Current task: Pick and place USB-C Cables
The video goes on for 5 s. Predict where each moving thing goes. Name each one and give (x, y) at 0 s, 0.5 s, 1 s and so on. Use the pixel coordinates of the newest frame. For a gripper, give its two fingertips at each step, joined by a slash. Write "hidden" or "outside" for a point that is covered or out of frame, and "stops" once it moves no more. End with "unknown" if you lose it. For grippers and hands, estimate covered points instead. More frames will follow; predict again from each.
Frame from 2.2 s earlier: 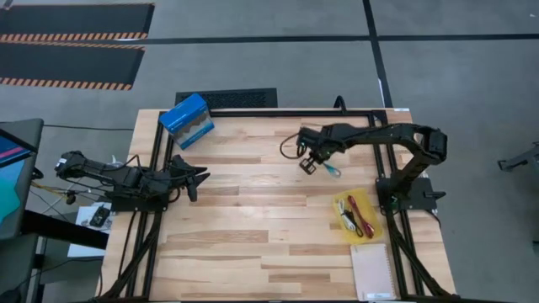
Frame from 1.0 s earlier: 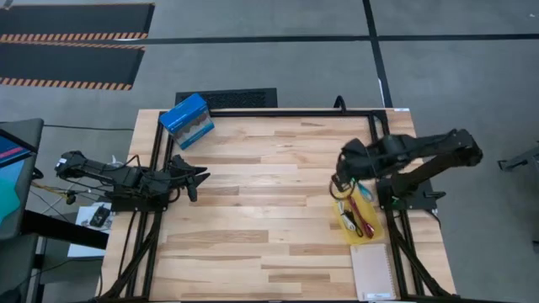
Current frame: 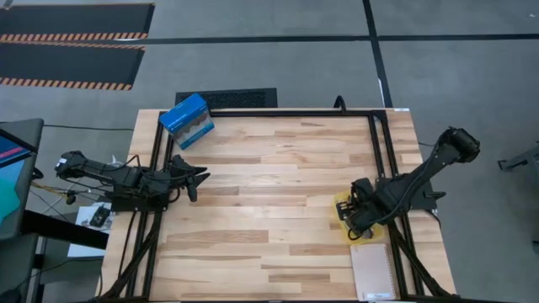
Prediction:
right gripper: (359, 217)/(362, 215) (357, 219)/(360, 216) (355, 221)/(358, 218) (353, 221)/(357, 218) (352, 221)/(356, 219) (348, 223)/(357, 217) (346, 222)/(357, 215) (341, 214)/(352, 207) (332, 200)/(343, 192) (322, 168)/(331, 159) (325, 139)/(332, 130)

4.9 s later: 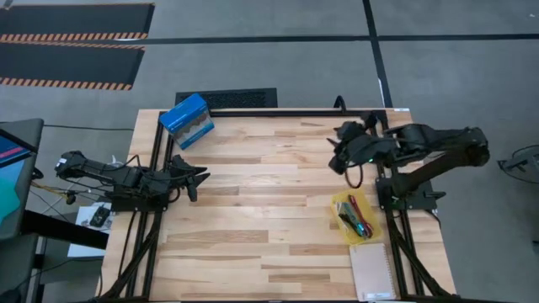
right gripper: (327, 138)/(334, 129) (320, 143)/(325, 135) (321, 147)/(324, 140) (338, 146)/(341, 139) (348, 147)/(351, 140) (339, 157)/(342, 150) (337, 167)/(339, 158) (335, 173)/(336, 164) stops

